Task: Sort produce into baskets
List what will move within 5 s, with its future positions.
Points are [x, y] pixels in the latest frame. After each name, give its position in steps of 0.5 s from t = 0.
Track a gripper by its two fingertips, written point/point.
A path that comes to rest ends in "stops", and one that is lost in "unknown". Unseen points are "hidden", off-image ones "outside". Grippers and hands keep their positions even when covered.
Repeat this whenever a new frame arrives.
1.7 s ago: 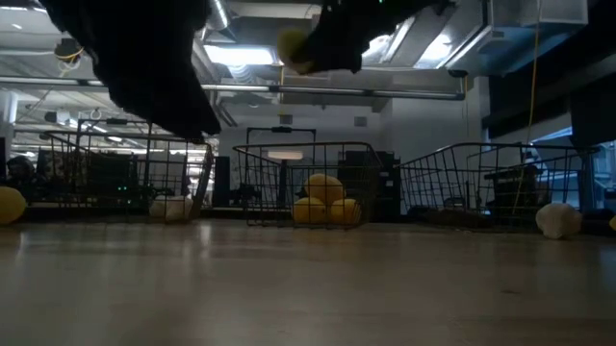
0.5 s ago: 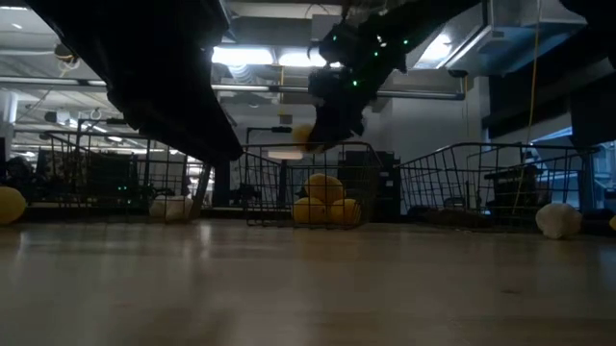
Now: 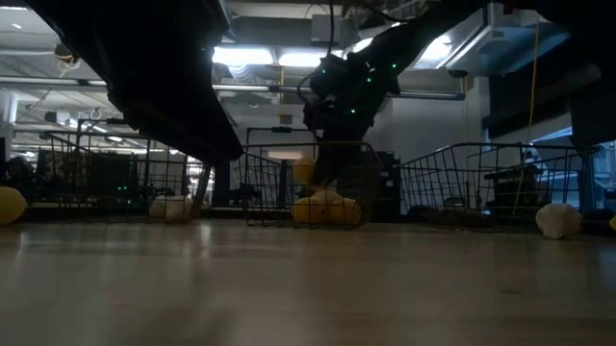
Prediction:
yellow lemon: [308, 172] [309, 181] [311, 190] [306, 210] stops
robot's left gripper: [223, 164]/[240, 157] [223, 164]/[240, 157] [223, 164]/[240, 157] [222, 165]/[241, 156] [213, 126]/[227, 107] [198, 86]/[186, 48] [182, 79]/[157, 29] outside outside outside outside
robot's right gripper: [316, 182]/[322, 186] [325, 195]/[329, 197] [324, 197]/[331, 200] [331, 153]/[337, 160] [352, 61]/[352, 73] [399, 62]/[378, 73] [413, 94]/[391, 102] [391, 88]/[373, 93] [386, 94]/[371, 98] [386, 94]/[370, 97] [380, 96]/[369, 97]

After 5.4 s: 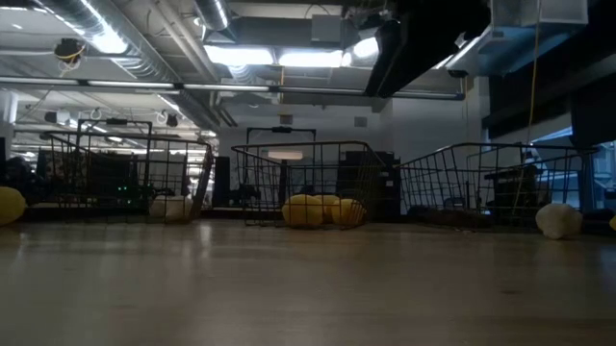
yellow lemon: hidden hidden hidden hidden hidden [147, 106] [266, 31] hidden hidden hidden hidden
robot's left gripper: outside outside outside outside outside [168, 170]/[174, 150] [316, 10]/outside outside outside outside outside
robot's right gripper: [381, 96]/[369, 97] [380, 95]/[368, 96] [376, 93]/[365, 94] [381, 91]/[369, 98] [370, 122]/[360, 132] [346, 100]/[339, 119] [311, 32]/[303, 66] outside outside outside outside

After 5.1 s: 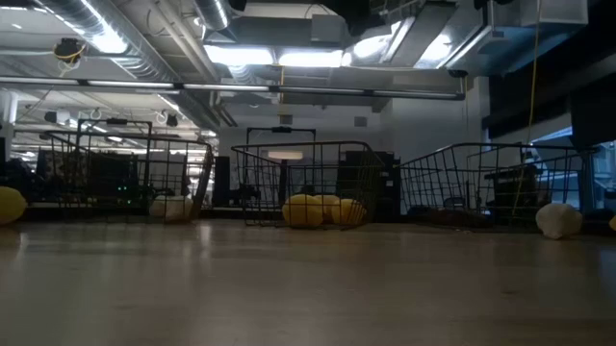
yellow lemon: hidden hidden hidden [314, 2] [319, 44] [320, 101] [306, 132] [300, 151] [296, 168] [285, 198] [273, 208]
robot's left gripper: outside outside outside [238, 21]/outside [220, 110]/[236, 83] [222, 130]/[238, 110] stops
robot's right gripper: outside outside outside outside [302, 52]/[310, 66] [315, 119]/[323, 127] [298, 138]/[307, 144] [298, 178]/[308, 183] [298, 196]/[307, 200] [295, 195]/[309, 200] [304, 143]/[316, 153]

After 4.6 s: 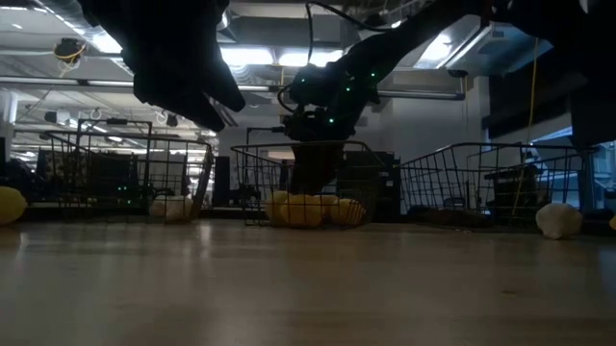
yellow lemon: [281, 208] [270, 209] stops
robot's left gripper: [224, 129]/[242, 110] [224, 129]/[244, 108] [236, 122]/[260, 94] [251, 77]/[272, 38] [125, 20]/outside outside outside outside outside outside outside
robot's right gripper: [295, 192]/[310, 197] [305, 126]/[316, 137] [313, 42]/[309, 61] [356, 55]/[336, 65] [364, 93]/[344, 96] [345, 92]/[328, 93] stops

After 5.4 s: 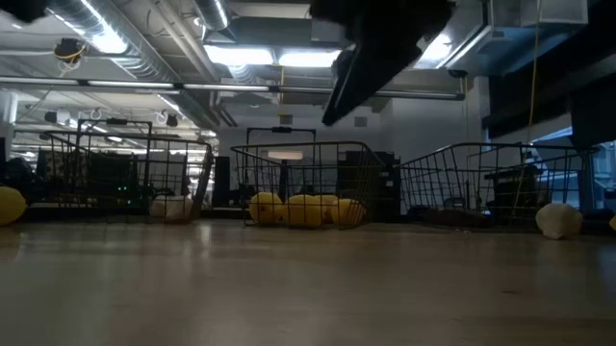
white garlic bulb: hidden [125, 56] [155, 77] [154, 116] [152, 156] [153, 176] [153, 193] [154, 206] stops
robot's left gripper: outside [125, 64]/[126, 46] [158, 79]/[167, 76] [157, 104]/[166, 107] [153, 155]/[163, 157] [148, 180]/[158, 182] [148, 188]/[158, 190] [146, 184]/[164, 187] [197, 135]/[212, 123] [206, 101]/[216, 78] [129, 98]/[137, 69]
robot's right gripper: [340, 114]/[329, 127] [333, 153]/[325, 160] [333, 153]/[325, 160] [329, 150]/[322, 158] [327, 149]/[322, 157] [321, 145]/[316, 154] [320, 144]/[315, 154] [320, 144]/[316, 154] [316, 141]/[312, 152] [313, 140]/[310, 151] [303, 133]/[302, 145]

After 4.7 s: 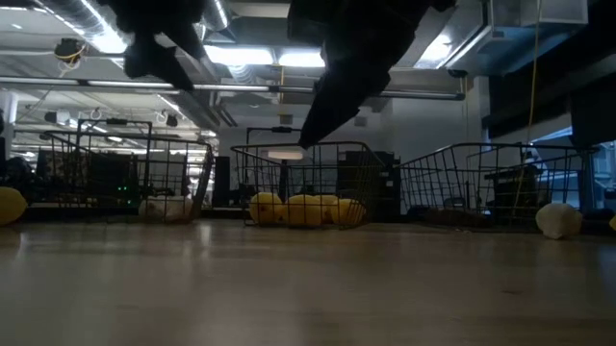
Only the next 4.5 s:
robot's left gripper: [194, 90]/[203, 60] [90, 112]/[99, 92] [21, 142]/[24, 156] [7, 156]/[1, 181] outside outside outside outside [7, 151]/outside outside

